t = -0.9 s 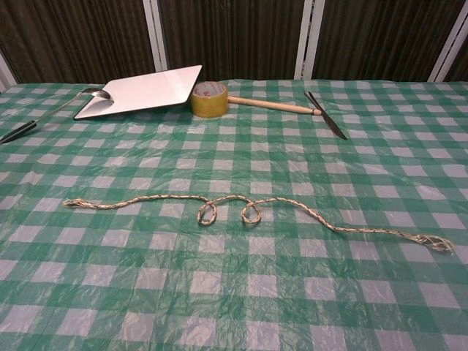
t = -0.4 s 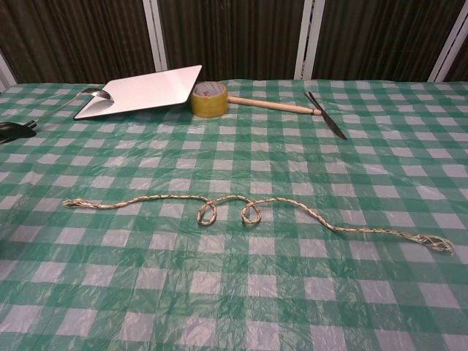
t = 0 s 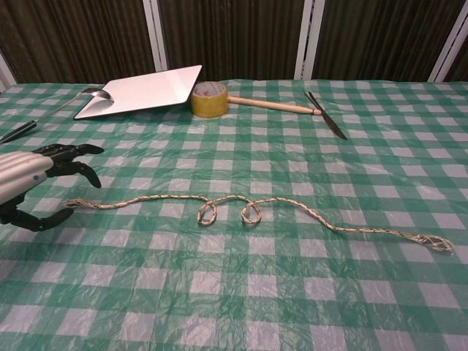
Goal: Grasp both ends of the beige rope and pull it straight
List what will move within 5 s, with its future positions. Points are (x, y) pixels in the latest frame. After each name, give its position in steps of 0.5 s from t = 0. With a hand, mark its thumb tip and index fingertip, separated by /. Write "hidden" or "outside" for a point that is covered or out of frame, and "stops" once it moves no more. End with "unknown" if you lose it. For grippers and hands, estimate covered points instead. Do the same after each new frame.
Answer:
beige rope: (260, 214) (260, 214) (260, 214) (259, 214) (258, 214) (257, 214) (255, 214) (253, 214) (253, 214) (250, 213) (245, 205)
left robot hand: (73, 210)/(99, 186) (94, 207)/(111, 192) (88, 210)/(96, 205) (86, 207)/(89, 203) (81, 203)/(83, 199) (76, 201)/(78, 197) (72, 200)/(73, 196) (70, 198)/(71, 195) (70, 198)/(71, 194) (67, 195)/(69, 191) (48, 175)/(49, 172)
right robot hand: outside outside outside outside (467, 219)/(456, 197) (443, 229)/(434, 212) (413, 238)/(408, 229) (411, 241)/(406, 235) (411, 243)/(406, 238) (421, 238)/(418, 233) (462, 206)/(465, 201)

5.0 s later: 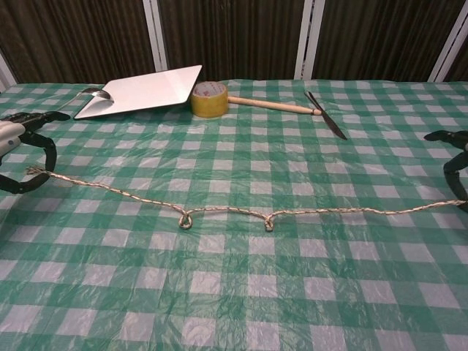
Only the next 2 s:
beige rope: (245, 205) (243, 190) (245, 197) (250, 209) (252, 206)
left robot hand: (48, 175)/(49, 172) (36, 175)/(37, 172) (45, 186)/(46, 183) (57, 197)/(58, 194) (55, 201)/(77, 159)

